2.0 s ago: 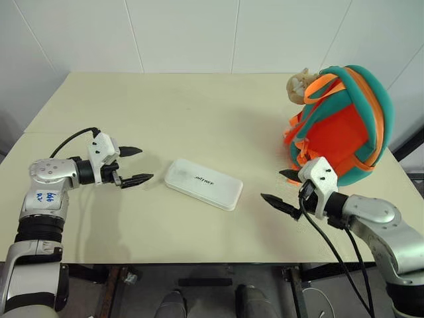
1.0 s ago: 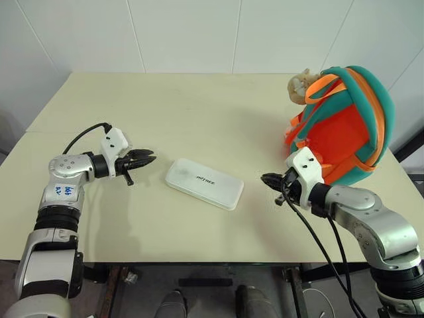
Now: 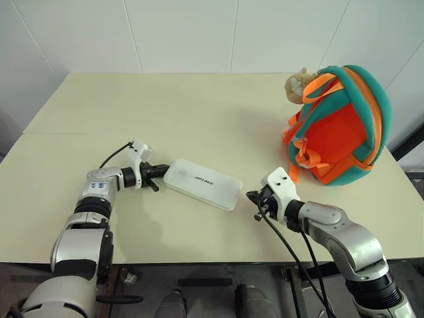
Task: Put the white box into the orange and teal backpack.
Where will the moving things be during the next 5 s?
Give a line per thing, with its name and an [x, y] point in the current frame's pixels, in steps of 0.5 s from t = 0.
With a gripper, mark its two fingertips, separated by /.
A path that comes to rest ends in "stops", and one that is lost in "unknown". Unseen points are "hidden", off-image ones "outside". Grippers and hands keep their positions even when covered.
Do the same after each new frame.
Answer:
white box: [203, 184] [206, 187] [207, 192] [210, 198] [213, 206] [215, 209] stops
left gripper: [170, 166]/[170, 168] [172, 167]/[172, 170] [170, 177]/[170, 180] [171, 190]/[171, 193] [171, 203]/[171, 206] [172, 210]/[172, 212] [174, 213]/[174, 215] [176, 207]/[176, 210] [166, 180]/[170, 186] [173, 188]/[166, 191] [173, 193]/[166, 206]
right gripper: [247, 193]/[246, 195] [244, 195]/[243, 197] [247, 197]/[246, 199] [252, 198]/[251, 200] [255, 202]/[255, 204] [256, 203]/[256, 206] [258, 203]/[258, 206] [260, 206]/[260, 209] [272, 197]/[268, 204] [280, 189]/[266, 211] [277, 188]/[263, 209]

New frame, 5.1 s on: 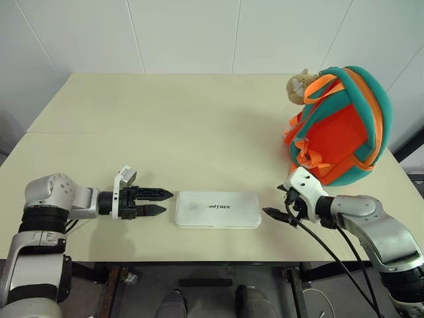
white box: [218, 210] [217, 209] [216, 208] [217, 203] [214, 198] [208, 192] [203, 187] [191, 172] [163, 148] [147, 135] [149, 130]
orange and teal backpack: [341, 126] [341, 126] [341, 126] [341, 126] [341, 125] [341, 124] [341, 123] [336, 121] [309, 125] [274, 138] [262, 149]
tan plush zipper charm: [301, 87] [301, 87] [301, 87] [301, 87] [301, 87] [301, 86] [303, 84] [301, 81] [260, 93] [212, 122] [199, 149]
left gripper: [174, 195]/[166, 209] [186, 195]/[178, 208] [196, 197]/[188, 209] [198, 194]/[191, 201] [195, 189]/[188, 195] [190, 185]/[184, 191] [186, 181]/[180, 187] [174, 168]/[169, 174] [148, 145]/[145, 151] [133, 133]/[130, 140] [133, 129]/[130, 136]
right gripper: [277, 187]/[262, 209] [272, 188]/[259, 210] [271, 188]/[257, 210] [272, 187]/[259, 209] [282, 166]/[267, 186] [296, 136]/[278, 151] [306, 110]/[288, 122] [292, 102]/[282, 108] [256, 116]/[251, 116] [232, 153]/[227, 154] [241, 184]/[236, 186]

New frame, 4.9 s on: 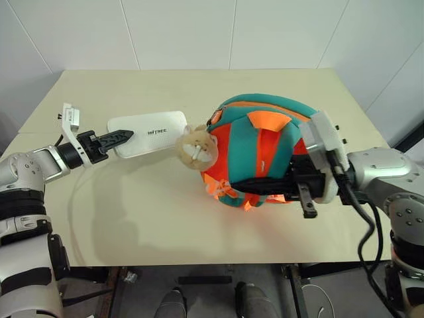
white box: [148, 134] [151, 117] [130, 97] [156, 124] [180, 127] [196, 134] [232, 129] [259, 133] [266, 136] hidden hidden
orange and teal backpack: [261, 149] [263, 149] [263, 149] [265, 150] [269, 150] [270, 150] [268, 145] [274, 145] [277, 145] [274, 145] [273, 145]
tan plush zipper charm: [197, 148] [203, 152] [204, 152] [206, 154] [209, 157] [207, 162] [204, 151] [219, 151] [228, 156] [215, 151] [215, 151]
left gripper: [134, 133]/[131, 139] [131, 121]/[129, 128] [100, 109]/[98, 117] [131, 131]/[126, 134] [150, 129]/[142, 122] [169, 136]/[160, 119] [214, 136]/[207, 122] [240, 138]/[236, 127] [244, 144]/[242, 130] [221, 148]/[215, 119] [195, 152]/[190, 125]
right gripper: [236, 184]/[231, 185] [256, 184]/[251, 186] [256, 184]/[251, 185] [258, 185]/[254, 187] [260, 184]/[255, 185] [260, 181]/[256, 183] [256, 179]/[251, 181] [255, 177]/[250, 179] [253, 176]/[248, 178] [252, 176]/[247, 178] [250, 177]/[245, 179]

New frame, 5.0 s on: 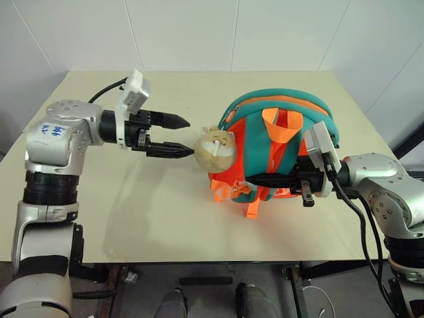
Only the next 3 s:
tan plush zipper charm: [215, 151] [208, 150] [194, 134] [184, 140] [187, 166] [190, 167] [195, 169]
left gripper: [195, 152]/[190, 125] [224, 159]/[217, 136] [206, 136]/[200, 125] [194, 140]/[189, 133] [196, 167]/[192, 160] [194, 165]/[186, 151] [169, 146]/[158, 125]
right gripper: [250, 177]/[245, 179] [247, 178]/[242, 180] [249, 175]/[244, 177] [247, 176]/[243, 177] [247, 174]/[242, 175] [269, 173]/[259, 193] [338, 170]/[323, 198]

